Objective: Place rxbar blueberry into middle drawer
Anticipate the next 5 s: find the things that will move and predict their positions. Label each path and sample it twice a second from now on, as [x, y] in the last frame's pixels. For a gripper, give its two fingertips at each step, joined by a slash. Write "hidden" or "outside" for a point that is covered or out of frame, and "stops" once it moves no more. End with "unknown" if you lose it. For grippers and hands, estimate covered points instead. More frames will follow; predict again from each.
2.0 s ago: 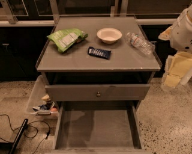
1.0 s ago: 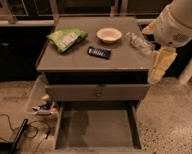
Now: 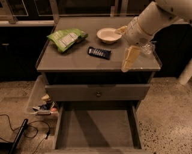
robot gripper with yellow fingers: [124, 70]/[116, 32] [122, 71]/[115, 34] [115, 71]/[113, 39] [112, 67]/[111, 41] [108, 64]/[109, 42] [105, 62]/[107, 43] [103, 62]/[106, 44] [101, 62]/[106, 44] [99, 62]/[105, 44] [98, 62]/[104, 45] [97, 62]/[102, 47]

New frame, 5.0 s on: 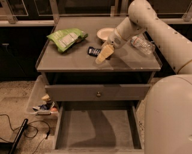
dark blue rxbar snack bar: [99, 53] [99, 53] [99, 53] [99, 54] [98, 56] [106, 60] [116, 75] [117, 99] [115, 113] [112, 116] [105, 124]
robot gripper with yellow fingers: [97, 62]/[102, 47] [98, 60]/[102, 48] [98, 57]/[101, 48] [99, 57]/[101, 49] [99, 58]/[101, 51] [109, 64]/[109, 55] [119, 75]/[118, 66] [119, 96]/[118, 91] [115, 108]/[114, 105] [112, 111]/[112, 108] [106, 119]/[105, 117]

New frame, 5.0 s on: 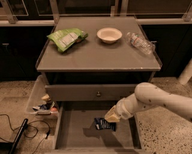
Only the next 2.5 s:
dark blue rxbar snack bar: [105, 124] [99, 130] [97, 133] [101, 132] stops
robot gripper with yellow fingers: [106, 119]/[105, 117] [100, 126]/[99, 123] [98, 129]/[97, 127] [103, 129]/[102, 126] stops

